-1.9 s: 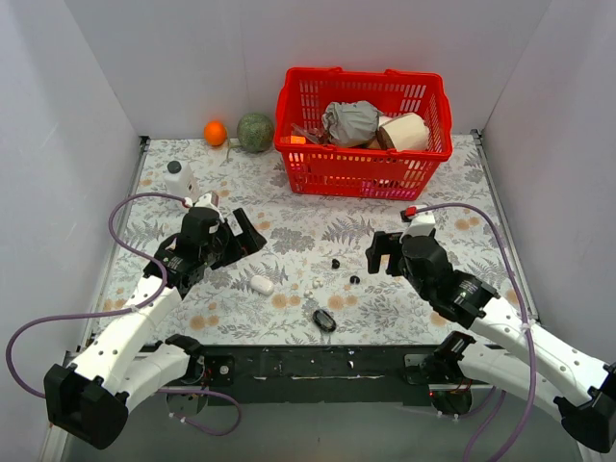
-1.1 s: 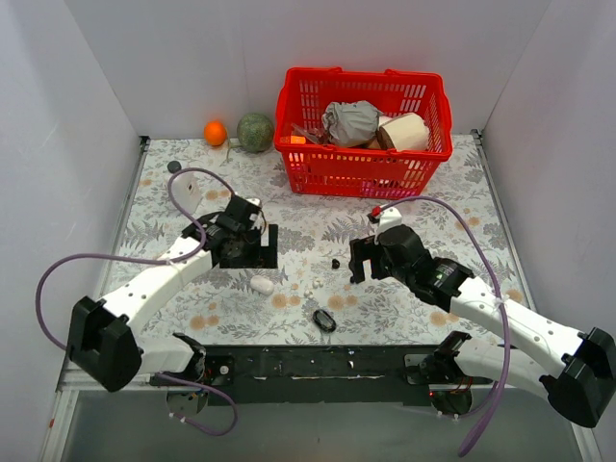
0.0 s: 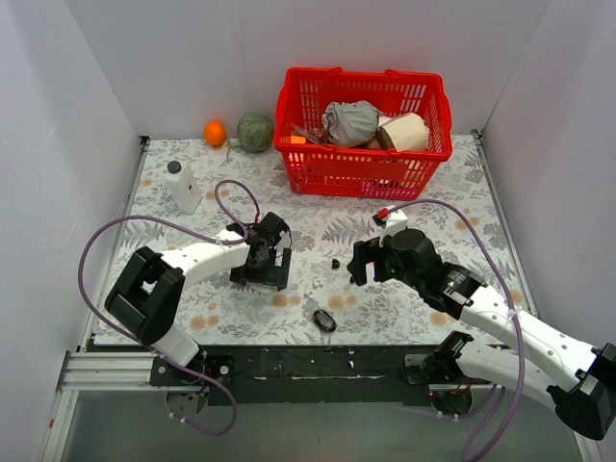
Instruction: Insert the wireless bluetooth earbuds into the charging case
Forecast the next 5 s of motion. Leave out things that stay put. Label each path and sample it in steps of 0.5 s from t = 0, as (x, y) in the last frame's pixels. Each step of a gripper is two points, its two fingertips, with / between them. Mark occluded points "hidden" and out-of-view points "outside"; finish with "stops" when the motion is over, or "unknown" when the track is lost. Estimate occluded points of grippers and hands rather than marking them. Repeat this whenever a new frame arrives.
white charging case: (262, 285) (262, 285) (262, 285) (264, 285) (266, 284) (266, 284) (266, 284) (272, 279) (292, 268) (300, 266) (299, 265)
robot's left gripper: (244, 284)/(278, 288) (244, 282)/(278, 287) (247, 285)/(278, 290) (252, 286)/(277, 289) (252, 284)/(282, 285) (252, 283)/(281, 285) (254, 283)/(278, 284) (262, 275)/(286, 277) (289, 261)/(304, 277) (298, 252)/(312, 277) (297, 251)/(312, 275)
robot's right gripper: (349, 266)/(377, 254) (349, 266)/(377, 254) (349, 266)/(377, 255) (348, 267)/(377, 255) (348, 267)/(377, 256) (349, 268)/(377, 256) (349, 268)/(377, 257) (348, 262)/(377, 251) (343, 246)/(369, 233) (322, 258)/(344, 241) (300, 268)/(320, 250)

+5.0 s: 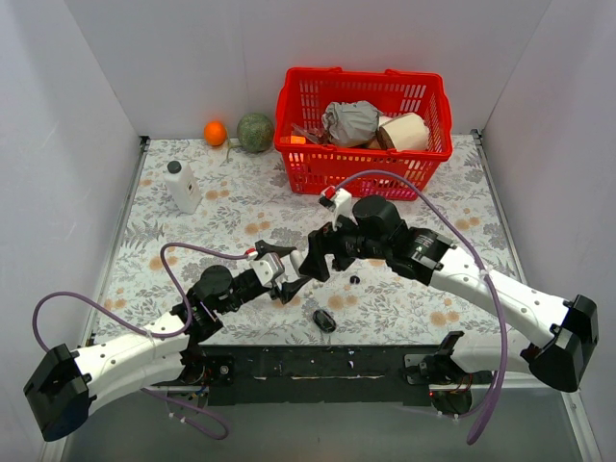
robot's right gripper: (300, 268)/(321, 250) (298, 269)/(320, 252) (299, 266)/(320, 251) (305, 258)/(326, 245) (300, 262)/(323, 245) (297, 268)/(314, 254) (299, 265)/(300, 265) (302, 271)/(305, 268) (302, 273)/(305, 270) (300, 273)/(303, 269) (296, 275)/(306, 264)

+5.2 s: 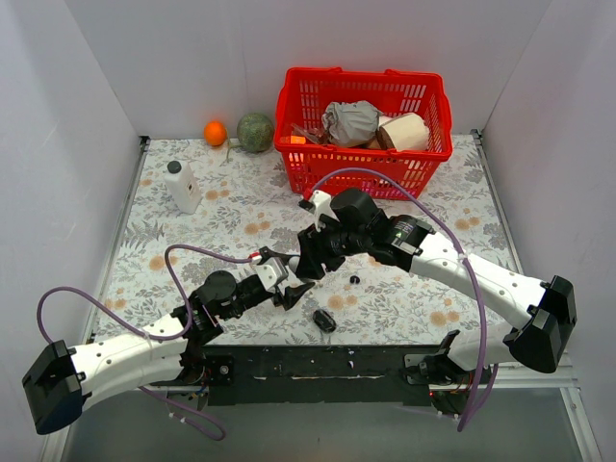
white charging case: (300, 269) (300, 269) (300, 269) (300, 269) (300, 269) (300, 268) (300, 268) (301, 267) (309, 260) (318, 254) (314, 266)
robot's left gripper: (300, 258)/(314, 281) (300, 257)/(314, 281) (299, 259)/(312, 282) (298, 258)/(311, 281) (298, 258)/(312, 282) (297, 258)/(311, 281) (297, 257)/(311, 280) (298, 257)/(312, 279) (287, 247)/(313, 275) (298, 249)/(319, 281) (311, 257)/(325, 290)
robot's right gripper: (296, 273)/(308, 262) (298, 267)/(311, 256) (301, 262)/(314, 252) (303, 257)/(317, 246) (300, 261)/(313, 251) (302, 259)/(315, 248) (301, 261)/(306, 256) (306, 258)/(306, 258) (312, 249)/(312, 249) (328, 238)/(328, 238) (318, 257)/(318, 257)

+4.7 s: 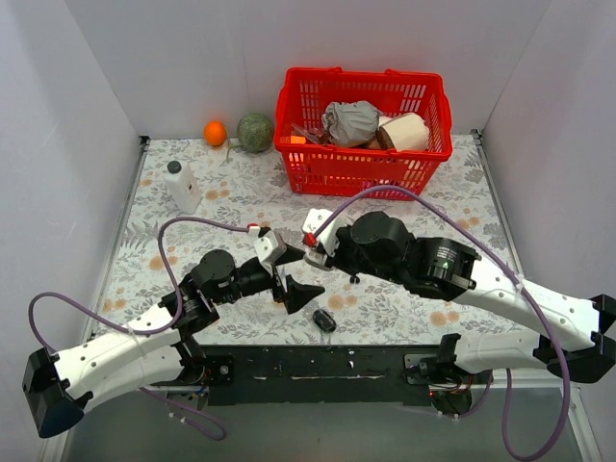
white charging case: (320, 258) (310, 273) (307, 276) (305, 277) (302, 276) (298, 277) (293, 273) (288, 272) (281, 272) (273, 271) (274, 272)
robot's left gripper: (308, 255)/(325, 289) (313, 257)/(324, 285) (313, 262)/(322, 289) (315, 273)/(319, 285) (314, 276)/(317, 287) (310, 277)/(313, 287) (301, 273)/(305, 283) (296, 277)/(300, 286) (288, 272)/(292, 280) (283, 273)/(287, 281) (283, 274)/(288, 282)
robot's right gripper: (324, 247)/(324, 247) (317, 260)/(317, 260) (313, 263)/(313, 263) (309, 263)/(309, 263) (307, 265)/(307, 265) (303, 266)/(308, 253) (318, 266)/(331, 244) (349, 273)/(358, 268) (322, 288)/(332, 282) (312, 291)/(320, 286) (308, 293)/(316, 287)

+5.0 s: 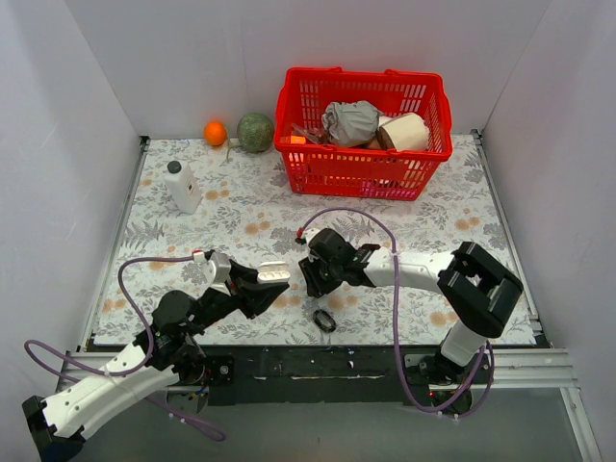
white charging case: (274, 272) (274, 272) (274, 270) (281, 262) (304, 263) (312, 273) (312, 274) (310, 272) (308, 267) (306, 262) (305, 260)
white earbud: (308, 295) (308, 296) (312, 279) (326, 245) (338, 266) (329, 277) (324, 278) (320, 275) (316, 271) (313, 265) (311, 263)
robot's left gripper: (283, 274)/(288, 282) (284, 274)/(289, 282) (284, 274)/(289, 282) (290, 262)/(296, 271) (314, 267)/(316, 277) (322, 278)/(321, 289) (322, 280)/(320, 291) (322, 279)/(320, 289) (320, 273)/(320, 283) (318, 266)/(319, 275) (316, 265)/(317, 275)
robot's right gripper: (308, 292)/(317, 287) (306, 296)/(312, 292) (311, 289)/(311, 289) (336, 239)/(336, 239) (343, 267)/(343, 267) (330, 278)/(330, 278) (327, 278)/(327, 278) (321, 276)/(321, 276) (319, 269)/(319, 269) (316, 263)/(316, 263) (314, 265)/(316, 258)

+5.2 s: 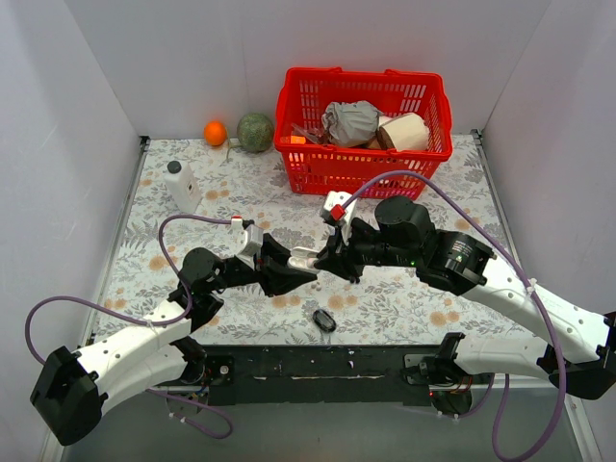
white charging case: (304, 260) (304, 258) (300, 259) (285, 269) (279, 276) stops
white earbud: (311, 263) (310, 262) (307, 264) (293, 273) (287, 280) stops
robot's left gripper: (316, 265)/(317, 275) (315, 265)/(316, 275) (313, 263)/(314, 273) (295, 271)/(296, 282) (289, 278)/(291, 288) stops
robot's right gripper: (313, 265)/(316, 257) (313, 264)/(314, 261) (320, 259)/(327, 244) (337, 275)/(342, 271) (328, 281)/(333, 277) (319, 285)/(319, 285) (320, 293)/(320, 293) (324, 284)/(324, 284) (326, 279)/(326, 279) (324, 283)/(324, 283) (317, 277)/(317, 277)

